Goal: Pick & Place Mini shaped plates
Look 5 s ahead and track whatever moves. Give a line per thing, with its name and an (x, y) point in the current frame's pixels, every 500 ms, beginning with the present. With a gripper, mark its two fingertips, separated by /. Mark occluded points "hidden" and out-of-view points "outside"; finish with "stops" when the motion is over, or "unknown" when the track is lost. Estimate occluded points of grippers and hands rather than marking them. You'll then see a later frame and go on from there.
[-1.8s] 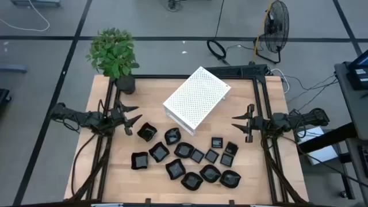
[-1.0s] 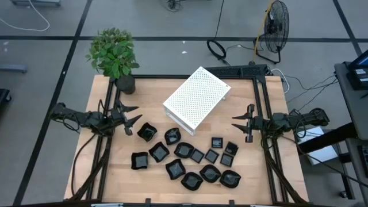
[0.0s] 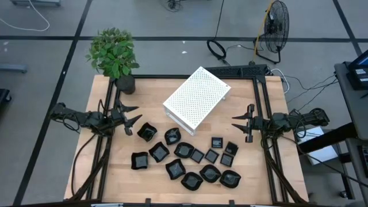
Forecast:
robot's right gripper: (233, 122)/(233, 117) (232, 122)/(233, 117) (233, 122)/(233, 117) (232, 122)/(233, 117) (232, 122)/(233, 117) (232, 122)/(233, 117) (232, 122)/(233, 117) (233, 122)/(233, 117) (232, 122)/(233, 117) (233, 122)/(233, 116) (239, 116)/(238, 112)

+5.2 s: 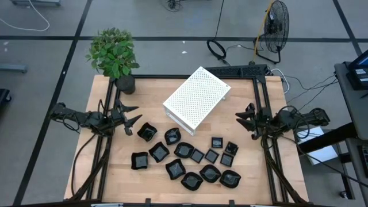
small black square plate: (231, 148) (231, 148) (231, 148) (231, 148) (231, 148) (228, 147) (220, 136) (214, 118) (210, 97) (206, 80) (205, 81)
robot's right gripper: (238, 118)/(237, 114) (228, 134)/(228, 125) (230, 144)/(232, 137) (231, 146)/(232, 141) (231, 144)/(231, 144) (229, 144)/(229, 144) (223, 134)/(223, 134) (214, 91)/(214, 91) (208, 76)/(208, 76) (208, 76)/(209, 76) (211, 68)/(213, 65)

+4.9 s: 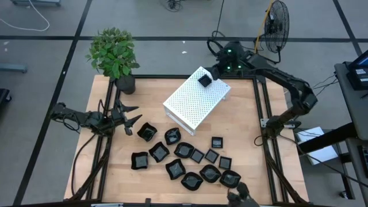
small black square plate: (217, 143) (217, 143) (217, 143) (217, 143) (217, 143) (217, 143) (216, 143) (216, 141) (212, 137) (197, 100) (200, 85)
robot's right gripper: (209, 69)/(212, 66) (217, 103)/(217, 97) (225, 139)/(225, 132) (221, 142)/(222, 137) (216, 138)/(216, 133) (216, 140)/(217, 135) (217, 139)/(217, 138) (216, 137)/(216, 137) (213, 133)/(213, 133) (201, 94)/(201, 94) (204, 70)/(204, 70)

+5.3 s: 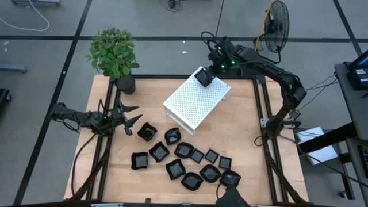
robot's right gripper: (206, 74)/(206, 74) (210, 77)/(210, 77) (209, 76)/(209, 76) (210, 74)/(211, 74) (212, 91)/(213, 89) (226, 143)/(226, 140) (227, 156)/(227, 150) (224, 161)/(224, 155) (226, 159)/(226, 156) stops

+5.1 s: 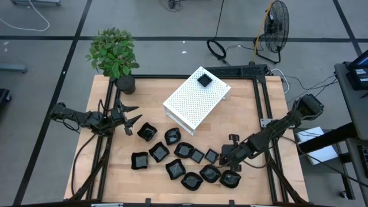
small black square plate: (225, 160) (226, 157) (227, 157) (227, 157) (227, 157) (227, 156) (222, 152) (210, 128) (201, 90) (205, 73) (204, 80)
robot's right gripper: (225, 155)/(225, 155) (224, 150)/(224, 150) (224, 154)/(225, 149) (226, 153)/(226, 150) (226, 152)/(227, 150) (226, 151)/(226, 151) (224, 148)/(224, 148) (212, 125)/(212, 125) (199, 79)/(199, 79) (207, 70)/(207, 70) (206, 76)/(206, 76)

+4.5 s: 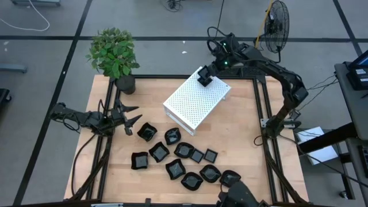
robot's right gripper: (207, 70)/(207, 70) (206, 76)/(206, 76) (206, 75)/(206, 74) (206, 76)/(208, 74) (199, 112)/(199, 109) (208, 149)/(208, 146) (209, 153)/(210, 147) stops

